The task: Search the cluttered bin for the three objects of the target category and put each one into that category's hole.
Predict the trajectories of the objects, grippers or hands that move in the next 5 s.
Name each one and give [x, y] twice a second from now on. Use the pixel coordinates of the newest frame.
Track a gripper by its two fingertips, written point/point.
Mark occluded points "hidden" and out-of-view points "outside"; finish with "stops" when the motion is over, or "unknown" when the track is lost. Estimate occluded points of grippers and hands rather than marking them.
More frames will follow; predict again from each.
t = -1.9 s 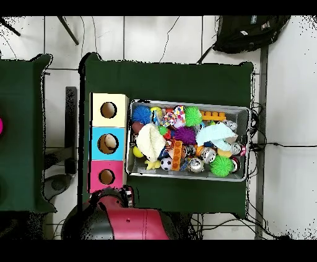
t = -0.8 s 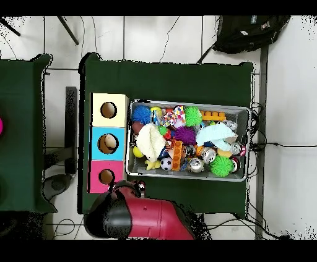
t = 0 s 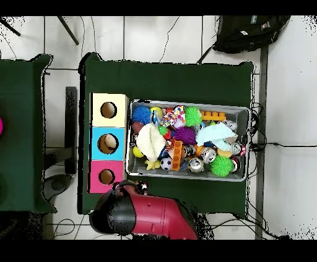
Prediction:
gripper: [131, 182]/[142, 181] [133, 179]/[144, 178] [137, 169]/[148, 169] [140, 159]/[152, 159] [144, 150]/[156, 150] [145, 145]/[156, 145] [147, 137]/[158, 137] [152, 129]/[164, 129] [156, 112]/[168, 113] [158, 102]/[169, 102] [163, 94]/[174, 94]

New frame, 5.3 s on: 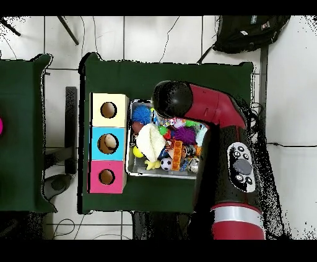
gripper: [167, 93]/[178, 93] [174, 92]/[185, 93] [174, 87]/[185, 88] [167, 88]/[177, 89] [168, 91]/[179, 92] [172, 91]/[183, 91] [175, 93]/[186, 94] [177, 98]/[187, 99] [179, 98]/[189, 99] [181, 99]/[191, 100] [180, 102]/[190, 103]

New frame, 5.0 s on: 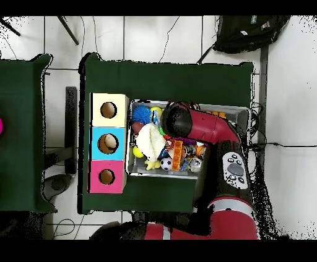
gripper: [180, 102]/[190, 103] [175, 105]/[185, 105] [178, 109]/[178, 109] [180, 111]/[181, 111] [176, 110]/[186, 110] [176, 110]/[186, 111] [177, 111]/[187, 111] [180, 113]/[189, 113] [183, 112]/[183, 112] stops

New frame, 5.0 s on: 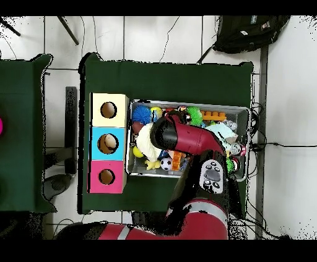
crumpled polka-dot paper: [180, 115] [174, 111] [165, 109] [158, 111] [149, 112] [140, 111] [136, 109] [127, 106] [117, 103] [113, 103] [113, 103]
gripper: [183, 112]/[183, 112] [178, 109]/[178, 109] [167, 105]/[167, 105] [158, 109]/[158, 109] [151, 112]/[151, 112] [142, 110]/[142, 110] [138, 108]/[138, 108] [131, 104]/[131, 104] [116, 101]/[116, 101] [113, 101]/[113, 101] [113, 101]/[113, 101]

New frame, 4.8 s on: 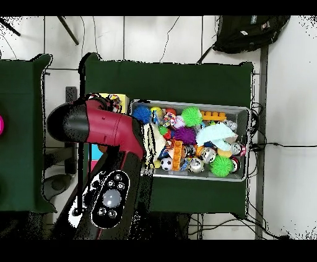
gripper: [113, 101]/[113, 101] [113, 101]/[113, 101] [112, 102]/[112, 102] [112, 103]/[112, 103] [112, 106]/[112, 106] [115, 109]/[115, 109] [116, 104]/[116, 104] [117, 104]/[117, 104] stops

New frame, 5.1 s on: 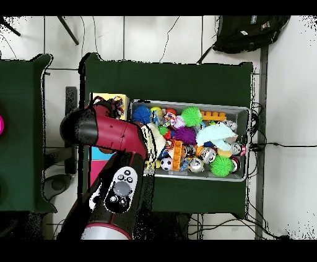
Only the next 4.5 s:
crumpled polka-dot paper: [116, 105] [116, 103] [116, 100] [117, 99] [117, 99] [112, 103] [109, 109] stops
gripper: [117, 101]/[117, 101] [116, 100]/[116, 100] [116, 97]/[116, 97] [116, 96]/[116, 96] [115, 96]/[115, 96] [113, 99]/[113, 99] [108, 116]/[108, 116] stops

